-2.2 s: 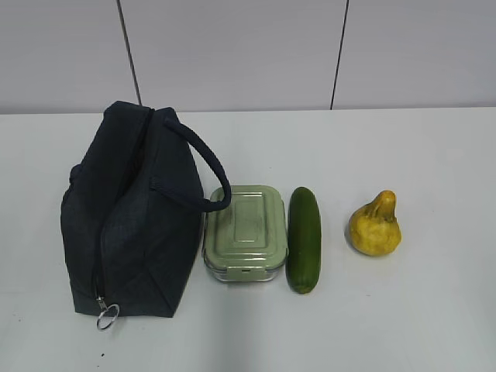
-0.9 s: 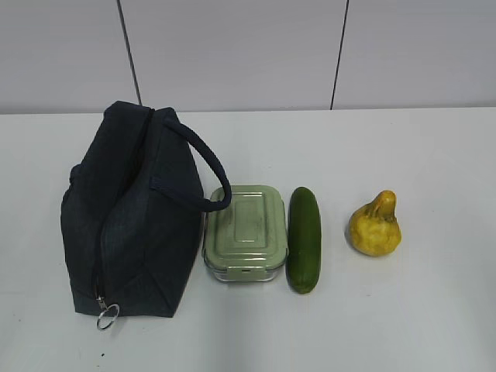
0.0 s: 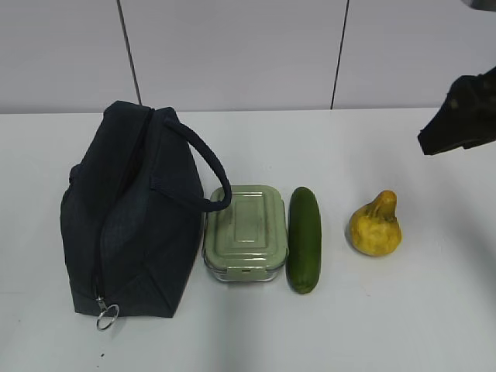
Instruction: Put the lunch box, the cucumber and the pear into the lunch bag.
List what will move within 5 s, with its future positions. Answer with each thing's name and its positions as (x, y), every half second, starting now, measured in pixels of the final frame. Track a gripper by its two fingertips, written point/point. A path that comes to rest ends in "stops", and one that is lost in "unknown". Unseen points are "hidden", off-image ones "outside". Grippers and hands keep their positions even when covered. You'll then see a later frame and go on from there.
yellow pear: (375, 227) (375, 227) (375, 227) (375, 227) (375, 227) (370, 203) (346, 156) (309, 129) (293, 123) (229, 123) (146, 135)
robot's left gripper: outside outside outside outside outside outside outside outside (33, 204)/(59, 200) (61, 212)/(78, 207) (73, 210)/(73, 210)
robot's right gripper: (423, 145)/(456, 139) (378, 166)/(407, 165) (369, 199)/(402, 194) (371, 212)/(398, 208) (376, 211)/(392, 208) (371, 187)/(387, 184) (348, 137)/(363, 136) (315, 109)/(330, 112) (304, 104)/(319, 108) (254, 93)/(268, 100) (136, 98)/(153, 103)

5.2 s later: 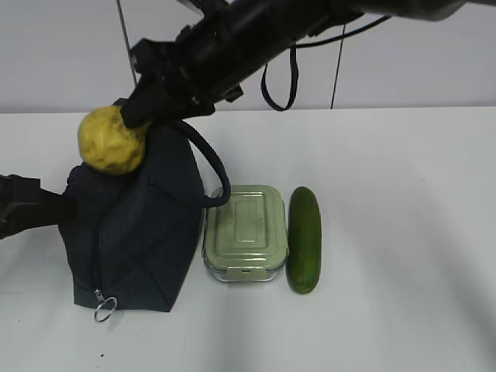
green cucumber: (305, 239) (305, 239) (305, 239) (305, 239) (305, 239) (306, 240) (311, 241) (315, 242) (317, 199) (276, 122) (166, 103)
yellow pear: (113, 139) (136, 176) hidden hidden hidden hidden hidden hidden hidden hidden hidden
robot's left gripper: (74, 210)/(74, 210) (76, 204)/(76, 204) (75, 200)/(75, 200) stops
robot's right gripper: (133, 120)/(150, 123) (151, 151)/(177, 151) (188, 131)/(218, 127) (291, 77)/(313, 68) (322, 181)/(351, 169) (300, 200)/(336, 200) (292, 208)/(328, 209) (294, 227)/(327, 227) (308, 220)/(332, 216) (266, 77)/(290, 79) (132, 64)/(160, 72)

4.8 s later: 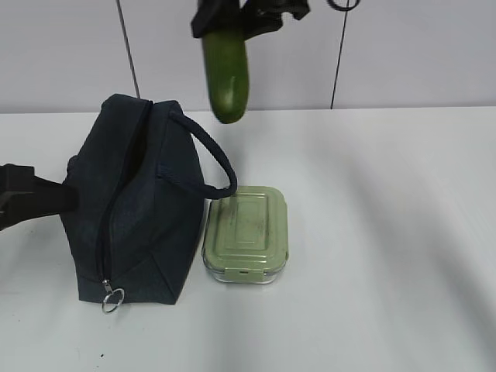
green cucumber: (225, 62) (137, 140) (139, 197) hidden hidden hidden hidden hidden hidden hidden hidden
robot's right gripper: (198, 33)/(223, 42) (108, 126)/(135, 131) (122, 148)/(162, 152) (144, 46)/(184, 47) outside (291, 67)/(320, 82) (277, 163)/(298, 180) (299, 211)/(316, 227) (293, 199)/(308, 214) (294, 200)/(309, 215) (296, 207)/(311, 222)

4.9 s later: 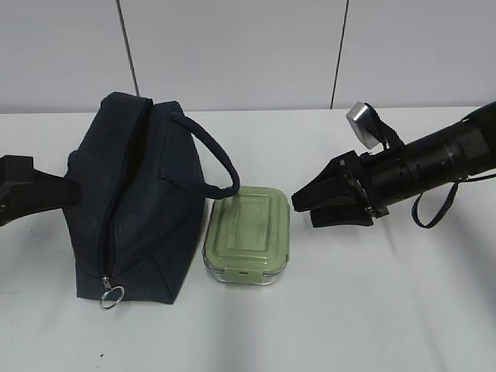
green-lidded lunch box: (246, 235) (246, 235) (239, 235) (238, 235) (242, 232) (257, 223) (272, 214) (286, 193) (287, 95) (173, 50) (117, 87)
robot's right gripper: (295, 205)/(311, 219) (276, 217)/(294, 234) (264, 222)/(287, 237) (254, 232)/(275, 251) (256, 230)/(269, 243) (259, 228)/(271, 241) (286, 214)/(297, 228) (306, 190)/(315, 204) (307, 89)/(315, 105) (201, 42)/(212, 64) (138, 79)/(156, 96)

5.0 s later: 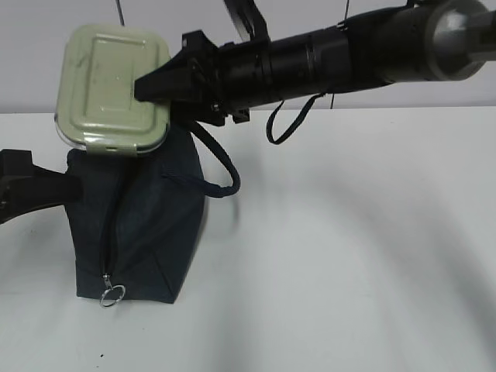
dark blue lunch bag: (133, 202) (143, 201) (142, 201) (141, 201) (145, 197) (152, 191) (177, 186) (229, 185) (257, 185) stops
green-lidded lunch box: (113, 91) (169, 160) (157, 189) (159, 194) (165, 194) (174, 194) (197, 192) (241, 186) (267, 182) stops
robot's left gripper: (79, 189)/(79, 189) (78, 185)/(78, 185) (77, 181)/(77, 181) (77, 180)/(77, 180) (77, 178)/(77, 178) (77, 177)/(77, 177) (95, 165)/(95, 165) (206, 172)/(206, 172) (210, 173)/(210, 173) stops
robot's right gripper: (140, 87)/(158, 104) (189, 154)/(207, 162) (161, 158)/(190, 165) (194, 126)/(224, 130) (193, 162)/(222, 164) (210, 169)/(211, 169) (261, 150)/(262, 150) (321, 133)/(321, 133) (306, 132)/(325, 128) (283, 123)/(312, 118) (322, 80)/(354, 72)

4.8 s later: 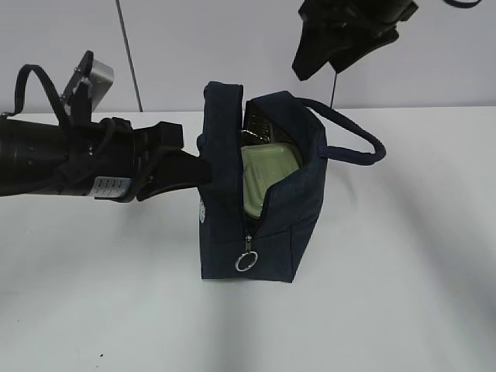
robot's left gripper: (210, 173)/(210, 173) (210, 173)/(210, 173) (210, 173)/(210, 173) (211, 184)/(211, 184) (206, 197)/(216, 194) (210, 194)/(226, 191) (224, 185)/(243, 186) (235, 182)/(250, 184) (243, 183)/(243, 183) (240, 180)/(240, 180) (239, 180)/(240, 180)
robot's right gripper: (300, 73)/(330, 67) (342, 143)/(374, 134) (326, 218)/(350, 223) (319, 242)/(328, 234) (313, 238)/(322, 231) (314, 235)/(326, 227) (314, 236)/(325, 228) (314, 236)/(325, 228) (312, 244)/(322, 229) (287, 268)/(300, 238) (275, 281)/(286, 257)

